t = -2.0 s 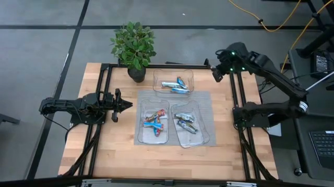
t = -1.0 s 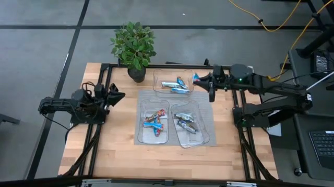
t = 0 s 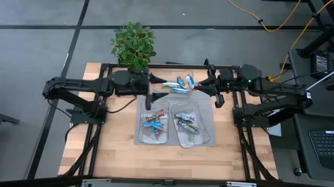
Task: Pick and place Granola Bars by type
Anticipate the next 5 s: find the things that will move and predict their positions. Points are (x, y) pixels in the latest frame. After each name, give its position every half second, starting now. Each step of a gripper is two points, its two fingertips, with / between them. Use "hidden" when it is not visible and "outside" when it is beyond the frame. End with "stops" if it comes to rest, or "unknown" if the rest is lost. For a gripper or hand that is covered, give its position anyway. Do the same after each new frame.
blue and silver granola bar: (190, 82) (185, 89) (182, 91) (183, 92) (185, 92) (181, 92) (165, 97) (154, 99) (153, 108) (156, 118) (157, 120)
robot's left gripper: (166, 82)/(167, 93) (179, 78)/(181, 91) (182, 84)/(182, 97) (182, 88)/(182, 92) (182, 90)/(182, 91) (177, 88)/(177, 89) (161, 92)/(161, 93) (147, 88)/(147, 89) (150, 105)/(150, 105) (151, 116)/(151, 116) (151, 114)/(152, 117)
robot's right gripper: (195, 87)/(194, 85) (190, 93)/(189, 92) (186, 95)/(185, 93) (186, 96)/(185, 95) (188, 97)/(186, 94) (200, 90)/(199, 87) (208, 86)/(208, 84) stops

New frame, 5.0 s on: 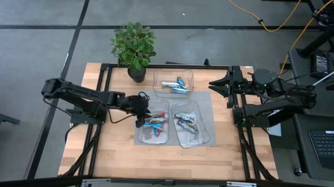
robot's left gripper: (151, 114)/(152, 117) (145, 109)/(145, 113) (138, 98)/(137, 103) (136, 99)/(135, 103) (131, 94)/(130, 98) (133, 101)/(133, 105) stops
robot's right gripper: (209, 87)/(209, 84) (209, 87)/(209, 84) (209, 84)/(209, 81) (209, 84)/(209, 81) (209, 84)/(209, 81) (209, 84)/(209, 81) (209, 85)/(209, 82) (209, 85)/(209, 82) (210, 92)/(210, 89) (213, 102)/(212, 99) (210, 99)/(211, 97)

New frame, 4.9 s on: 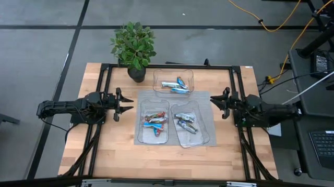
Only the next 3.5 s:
robot's right gripper: (211, 100)/(211, 97) (210, 105)/(209, 102) stops

